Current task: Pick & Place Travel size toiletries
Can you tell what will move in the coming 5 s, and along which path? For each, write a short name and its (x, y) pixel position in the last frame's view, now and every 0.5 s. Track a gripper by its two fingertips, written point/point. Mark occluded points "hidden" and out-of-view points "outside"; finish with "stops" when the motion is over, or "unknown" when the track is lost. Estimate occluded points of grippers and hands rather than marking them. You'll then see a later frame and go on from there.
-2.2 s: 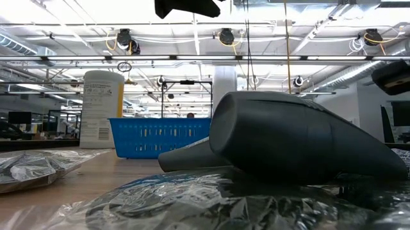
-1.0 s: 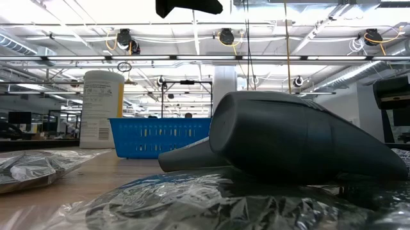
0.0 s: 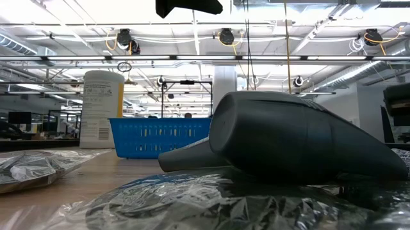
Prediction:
small toothpaste tube: hidden hidden hidden (306, 49) (272, 83) hidden hidden hidden hidden hidden hidden
robot's right gripper: outside outside outside (323, 69)/(319, 70) (284, 92)/(283, 92) (266, 106)/(265, 106) (257, 105)/(257, 105) (256, 105)/(256, 105) (258, 84)/(256, 86) (364, 23)/(347, 33) outside/(396, 57)

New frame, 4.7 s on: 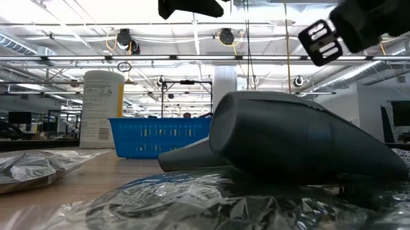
dark gray bottle: (298, 139) (298, 139) (298, 139) (298, 139) (298, 139) (293, 141) (293, 141) (292, 141) (287, 142) (282, 148) (287, 151)
clear plastic bag: (208, 203) (208, 203) (208, 203) (208, 203) (208, 203) (195, 203) (195, 203) (193, 203) (179, 203) (147, 203) (144, 203)
robot's left gripper: (225, 13)/outside (225, 13)/outside (224, 14)/outside (225, 13)/outside (225, 14)/outside (225, 13)/outside (224, 14)/outside (224, 14)/outside (222, 16)/(229, 1) (217, 23)/(222, 10) (217, 23)/(222, 11)
robot's right gripper: (403, 8)/(373, 25) outside/(389, 69) (395, 88)/(346, 88) outside/(359, 130) (409, 153)/(355, 143) (403, 163)/(350, 148) (407, 120)/(357, 122) outside (372, 142)/(364, 159) outside outside

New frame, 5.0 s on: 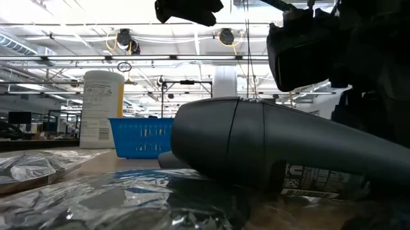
robot's left gripper: (217, 23)/(222, 11) (217, 24)/(222, 12) (218, 24)/(223, 11) (214, 28)/(218, 17) (209, 35)/(214, 26) stops

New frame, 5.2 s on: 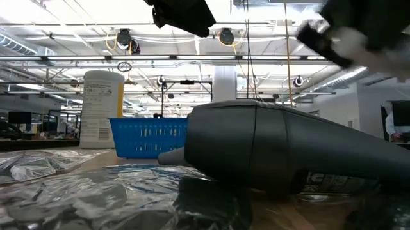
white toiletry tube: (375, 56) (283, 59) (259, 102) hidden hidden hidden hidden hidden hidden hidden hidden
robot's right gripper: (360, 45)/(347, 55) (252, 54)/(251, 55) (233, 92)/(234, 92) (231, 97)/(233, 98) (229, 99)/(232, 99) (224, 91)/(226, 92) (233, 58)/(233, 62) (298, 10)/(286, 25) (342, 12)/(312, 39) (330, 43)/(280, 84) (315, 68)/(282, 94)

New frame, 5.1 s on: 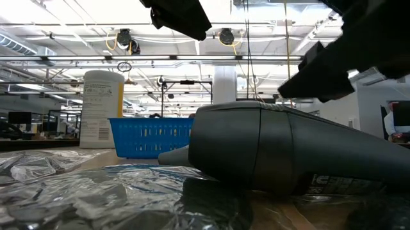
dark gray bottle: (296, 151) (296, 152) (295, 157) (295, 157) (295, 157) (295, 157) (295, 157) (285, 159) (274, 162) (271, 161) (270, 160)
dark gray bottle: (215, 152) (210, 152) (194, 153) (195, 152) (190, 150) (188, 150) (187, 150) (177, 153) (172, 146) (182, 121) (208, 84)
clear plastic bag: (138, 201) (133, 201) (112, 204) (112, 204) (112, 204) (112, 204) (112, 204) (95, 205) (78, 206) stops
robot's right gripper: (307, 73)/(280, 97) (282, 111)/(265, 125) (258, 158)/(250, 159) (243, 143)/(239, 149) (230, 144)/(227, 152) (232, 145)/(227, 154) (225, 143)/(222, 152) (207, 139)/(208, 149) (168, 182)/(177, 181) (171, 164)/(178, 167) (212, 84)/(210, 95)

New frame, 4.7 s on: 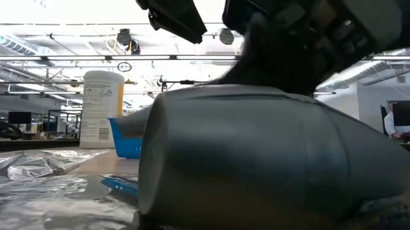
dark gray bottle: (186, 112) (223, 65) (266, 55) (287, 24) (280, 4) hidden hidden hidden hidden hidden hidden
robot's left gripper: (203, 42)/(205, 34) (209, 36)/(212, 27) (232, 23)/(236, 5) (245, 18)/outside (249, 14)/outside outside outside outside outside outside outside
robot's right gripper: (187, 124)/(191, 131) (226, 75)/(224, 82) (266, 70)/(263, 70) (283, 31)/(281, 33) (277, 2)/(277, 5) outside outside outside outside outside outside

